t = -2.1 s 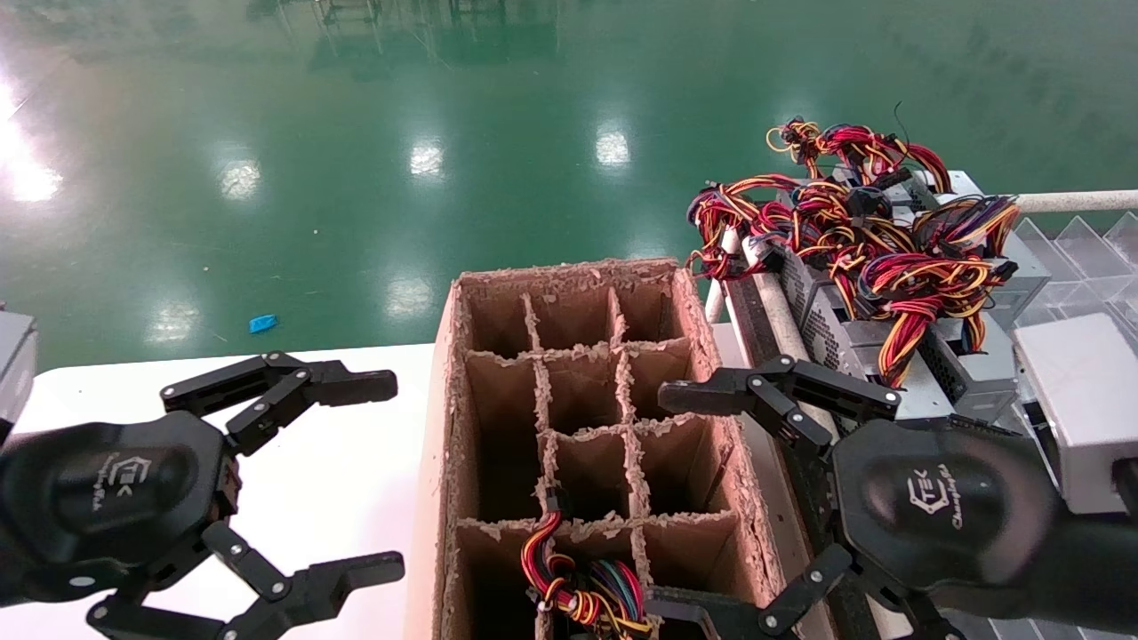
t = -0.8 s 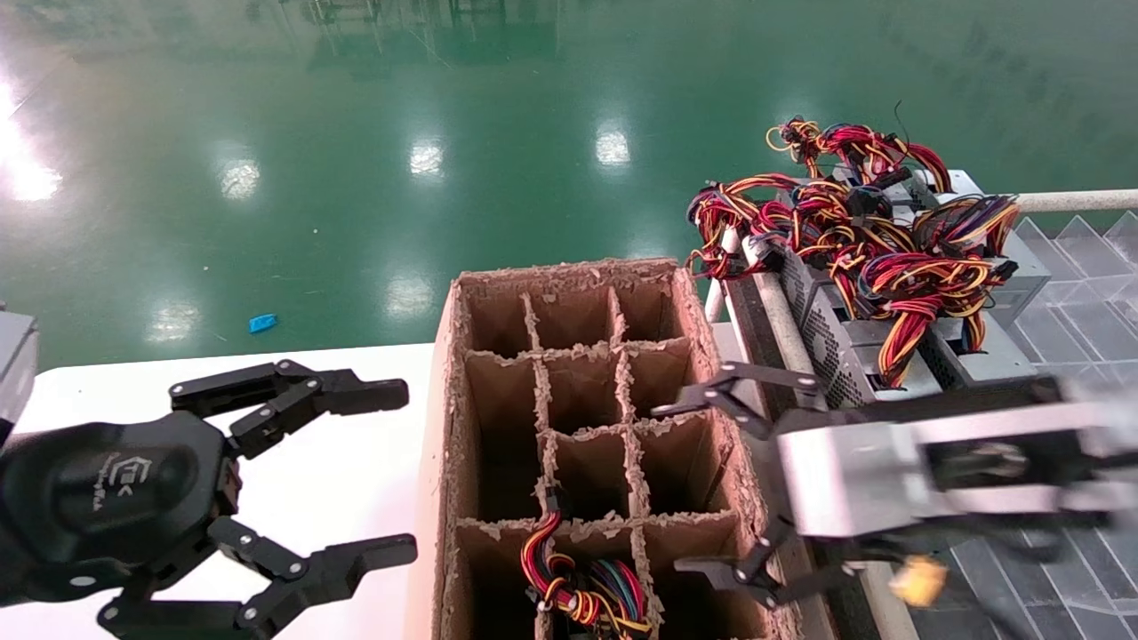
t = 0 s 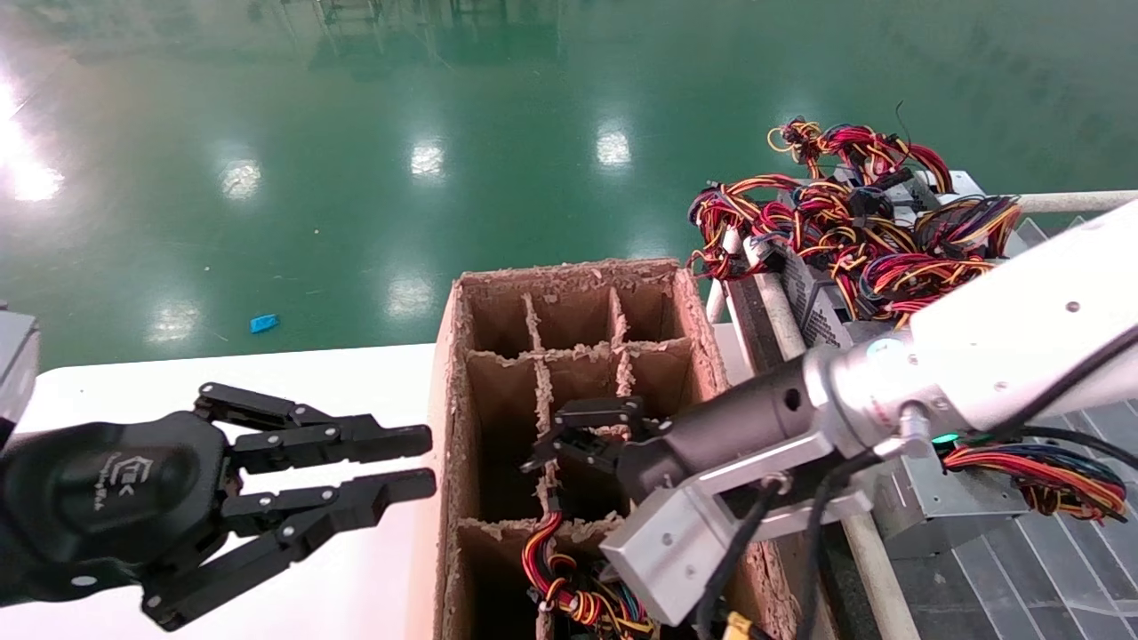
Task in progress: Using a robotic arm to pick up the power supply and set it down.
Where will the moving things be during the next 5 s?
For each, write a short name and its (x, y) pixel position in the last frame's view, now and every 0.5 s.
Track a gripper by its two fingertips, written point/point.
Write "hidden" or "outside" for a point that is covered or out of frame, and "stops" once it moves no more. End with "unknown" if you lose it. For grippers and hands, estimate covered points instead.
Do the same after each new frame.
grey power supply with coloured cables: (585, 597) (583, 598) (573, 603) (576, 599) (576, 575) (576, 550) (589, 508) (655, 396) (721, 285) (861, 289) (940, 364)
robot's left gripper: (430, 492)/(427, 440) (432, 471)/(431, 459) stops
robot's right gripper: (612, 556)/(555, 470) (584, 574)/(527, 497) (574, 574)/(532, 521) (560, 546)/(545, 526) (547, 520)/(544, 513) (536, 461)/(536, 454) (578, 301)/(580, 295) (678, 77)/(680, 69) outside outside outside

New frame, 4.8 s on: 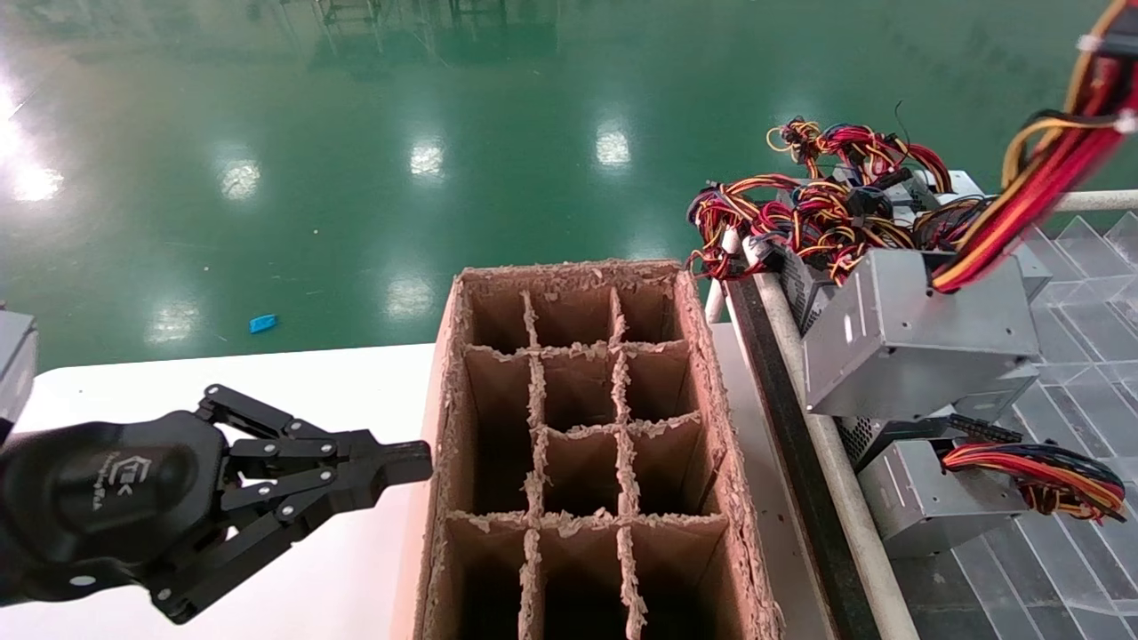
grey power supply with coloured cables: (942, 306) (935, 452) (996, 530) (1024, 562) (1028, 561) (1029, 554) (1031, 548) (1014, 540) (999, 517) (1003, 528) (1002, 530)
robot's right gripper: outside outside outside outside outside outside outside outside outside (1070, 326)/(1073, 322) (1048, 334)/(1051, 329)

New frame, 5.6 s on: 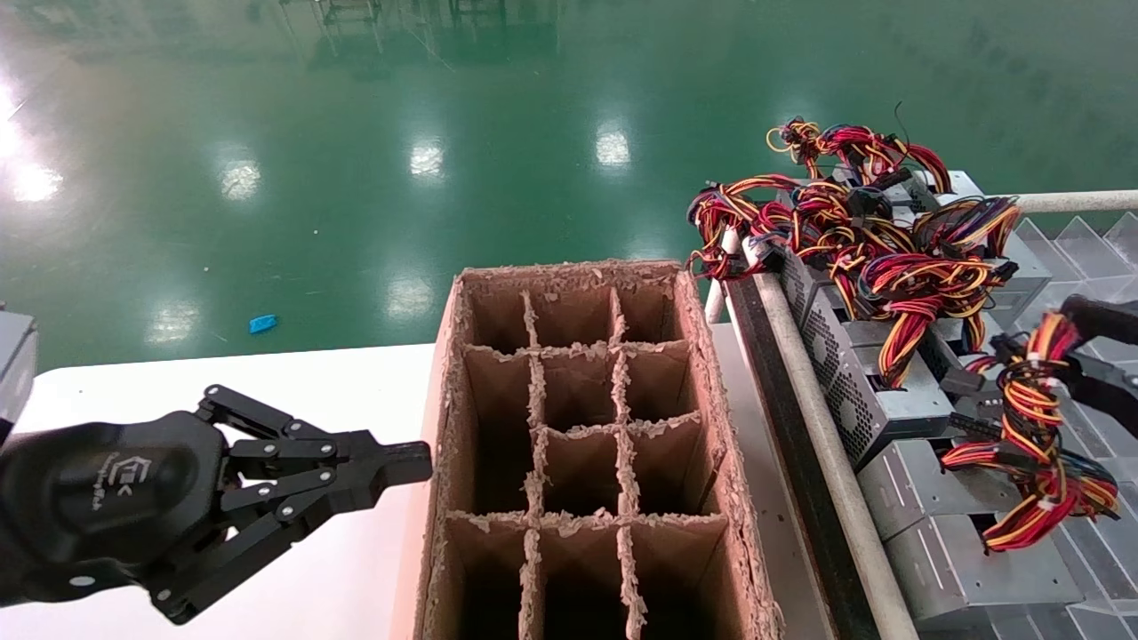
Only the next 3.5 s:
grey power supply with coloured cables: (1001, 532) (990, 540) (979, 549) stops
robot's left gripper: (432, 469)/(431, 461) (432, 469)/(431, 461) (432, 469)/(431, 461) (432, 469)/(431, 460) (431, 482)/(429, 449) (423, 519)/(419, 419) (406, 555)/(403, 396) (399, 566)/(396, 390)
robot's right gripper: (1061, 364)/(1078, 340) (1094, 365)/(1134, 310) (1111, 324)/outside (943, 406)/(960, 284) (818, 501)/(822, 351) (729, 568)/(730, 404) (676, 591)/(683, 430) (676, 591)/(682, 430)

